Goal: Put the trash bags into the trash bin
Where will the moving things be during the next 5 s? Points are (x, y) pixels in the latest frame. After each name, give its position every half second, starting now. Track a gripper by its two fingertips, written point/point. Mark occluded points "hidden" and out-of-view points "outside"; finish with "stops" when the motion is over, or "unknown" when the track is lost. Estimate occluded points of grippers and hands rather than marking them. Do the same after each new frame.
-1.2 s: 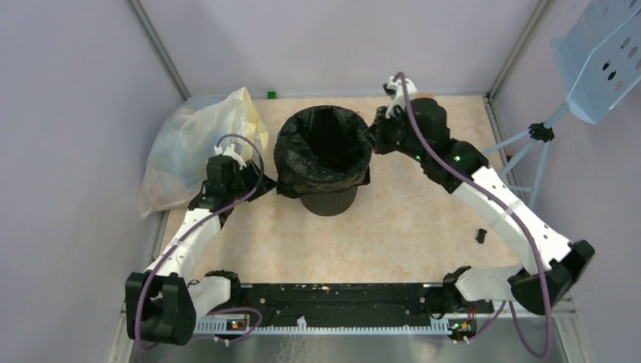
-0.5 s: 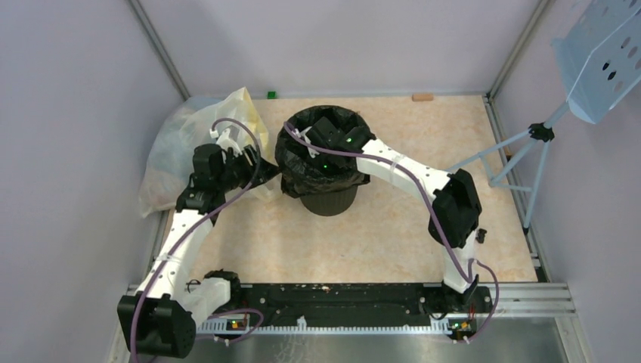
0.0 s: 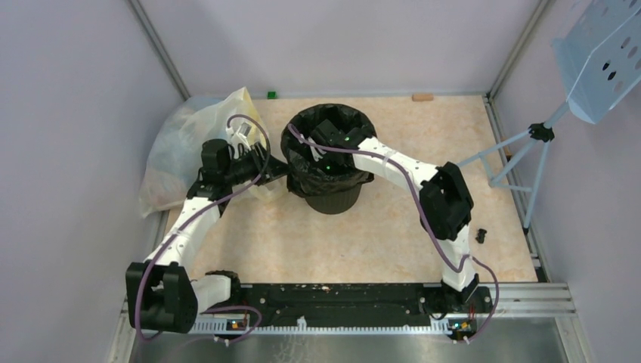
robot's left gripper: (288, 170)/(293, 167) (290, 169)/(294, 167) (291, 169)/(296, 166) (283, 166)/(288, 164) (275, 151)/(281, 149) (269, 139)/(278, 137) (274, 141)/(283, 138) (276, 140)/(284, 138) (275, 141)/(284, 138) (257, 151)/(278, 149) (247, 173)/(271, 172)
robot's right gripper: (328, 191)/(328, 191) (337, 197)/(337, 197) (336, 202)/(337, 202) (338, 202)/(338, 202) (338, 199)/(338, 198) (333, 195)/(333, 195) (332, 193)/(332, 193) (328, 178)/(328, 178) (326, 145)/(329, 144) (356, 113)/(380, 105) (359, 129)/(369, 125)

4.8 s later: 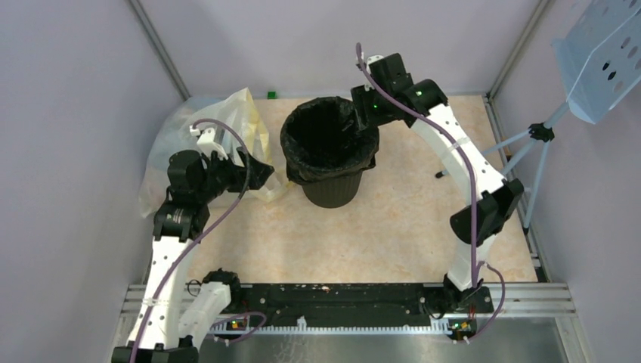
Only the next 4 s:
black trash bin with black bag liner: (330, 150) (342, 144) (359, 130) (367, 123) stops
robot's left gripper: (248, 169)/(272, 167) (250, 178)/(273, 176) (261, 182)/(281, 178) (269, 183)/(287, 182) (276, 191)/(297, 197) (262, 181)/(287, 189) (240, 186)/(267, 189) (242, 181)/(267, 186) (240, 174)/(266, 177)
robot's right gripper: (359, 123)/(374, 118) (370, 125)/(372, 125) (396, 103)/(408, 104) (403, 93)/(429, 94) (420, 160)/(445, 160) (418, 184)/(443, 184) (439, 179)/(459, 182) (430, 172)/(457, 174) (428, 173)/(455, 174)

